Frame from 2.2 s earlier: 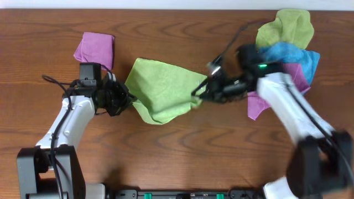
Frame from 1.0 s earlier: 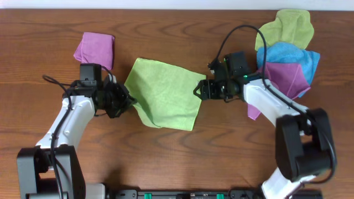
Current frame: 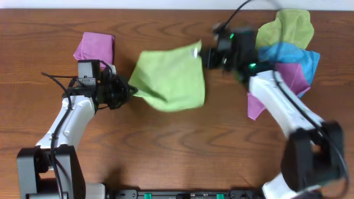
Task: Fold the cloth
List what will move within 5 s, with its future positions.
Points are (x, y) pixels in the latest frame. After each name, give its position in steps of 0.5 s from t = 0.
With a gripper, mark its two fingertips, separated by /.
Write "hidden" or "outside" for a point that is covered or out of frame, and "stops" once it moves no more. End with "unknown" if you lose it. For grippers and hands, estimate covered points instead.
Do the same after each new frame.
light green cloth: (171, 78) (171, 83) (171, 87) (169, 89) (169, 91) (169, 92) (169, 94) (169, 94) (169, 94) (170, 82) (173, 58)
robot's left gripper: (137, 90)/(137, 90) (137, 89)/(137, 89) (134, 98)/(135, 98) (131, 106)/(131, 106) (131, 108)/(131, 108) (131, 107)/(131, 107) (131, 107)/(132, 107) (131, 107)/(131, 107) (131, 106)/(131, 106) (137, 88)/(137, 88) (136, 48)/(136, 48)
robot's right gripper: (199, 50)/(199, 50) (202, 44)/(216, 44) (201, 101)/(216, 103) (191, 106)/(203, 108) (187, 101)/(199, 102) (184, 124)/(191, 126) (184, 122)/(190, 124) (188, 114)/(195, 115) (180, 125)/(182, 125) (191, 101)/(191, 101) (201, 42)/(201, 42)

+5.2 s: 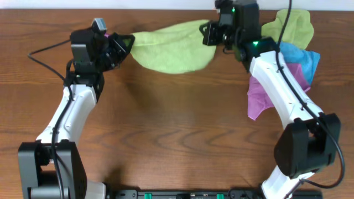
light green cloth: (174, 48) (174, 64) (175, 79) (178, 92) (180, 90) (181, 82) (183, 80) stops
robot's left gripper: (135, 36)/(136, 36) (141, 70)/(142, 70) (143, 105)/(143, 105) (143, 125)/(144, 125) (147, 110)/(147, 110) (145, 76)/(145, 75) (148, 70)/(148, 70) (146, 71)/(151, 68) (140, 69)/(145, 66) (158, 71)/(158, 71) (155, 78)/(155, 78)
robot's right gripper: (201, 26)/(201, 26) (210, 62)/(210, 62) (207, 93)/(207, 93) (211, 123)/(211, 123) (214, 110)/(214, 110) (215, 82)/(215, 82) (215, 75)/(215, 75) (211, 73)/(224, 74) (209, 70)/(227, 71) (213, 74)/(231, 80) (206, 78)/(223, 85)

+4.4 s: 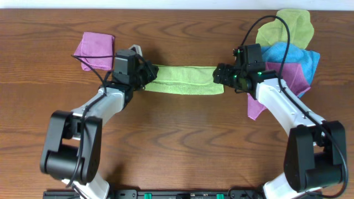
light green cloth: (183, 80) (183, 79) (180, 77) (178, 76) (173, 74) (166, 74) (163, 75) (160, 75) stops
robot's left gripper: (158, 69)/(159, 69) (155, 78)/(155, 78) (155, 78)/(155, 78) (155, 78)/(155, 78) (157, 76)/(157, 76) (157, 75)/(158, 74) (140, 65)/(140, 64) (134, 61)/(134, 61) (125, 60)/(126, 60) (121, 73)/(136, 60) (133, 85)/(148, 72)
robot's right gripper: (214, 73)/(232, 79) (207, 78)/(224, 85) (209, 77)/(210, 77) (203, 64)/(203, 64) (192, 60)/(192, 60) (172, 65)/(172, 65) (160, 68)/(160, 68) (155, 70)/(155, 70) (141, 76)/(154, 74) (161, 64)/(183, 61) (204, 90)/(229, 79)

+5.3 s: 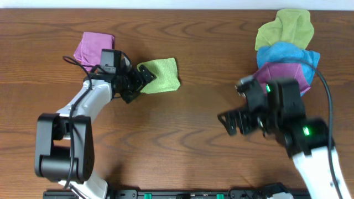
light green cloth: (158, 76) (158, 76) (158, 76) (143, 64) (118, 44) (93, 24) (88, 33) (90, 39) (91, 46) stops
robot's left gripper: (141, 92)/(157, 78) (145, 94)/(161, 80) (146, 94)/(161, 79) (158, 84)/(162, 80) (149, 47)/(150, 47) (90, 15)/(90, 14) (90, 23)/(90, 23) (94, 40)/(95, 39) (94, 59)/(103, 51) (85, 59)/(104, 43) (94, 54)/(112, 38)
robot's right gripper: (220, 118)/(244, 108) (228, 141)/(253, 131) stops

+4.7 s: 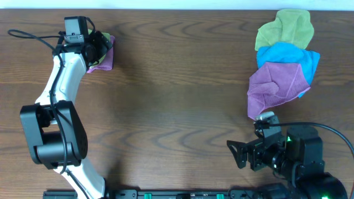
robot's left gripper: (89, 56)/(107, 39) (90, 51)/(110, 35) (86, 53)/(106, 38) (93, 59)/(112, 44) (74, 65)/(100, 50) (70, 108)/(98, 95) (82, 135)/(109, 128) (87, 143)/(115, 142) (85, 147)/(113, 145) stops

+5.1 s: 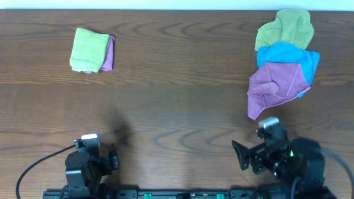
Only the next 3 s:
robot's right gripper: (233, 143)/(261, 130) (240, 149)/(266, 136) (246, 141)/(275, 138) stops

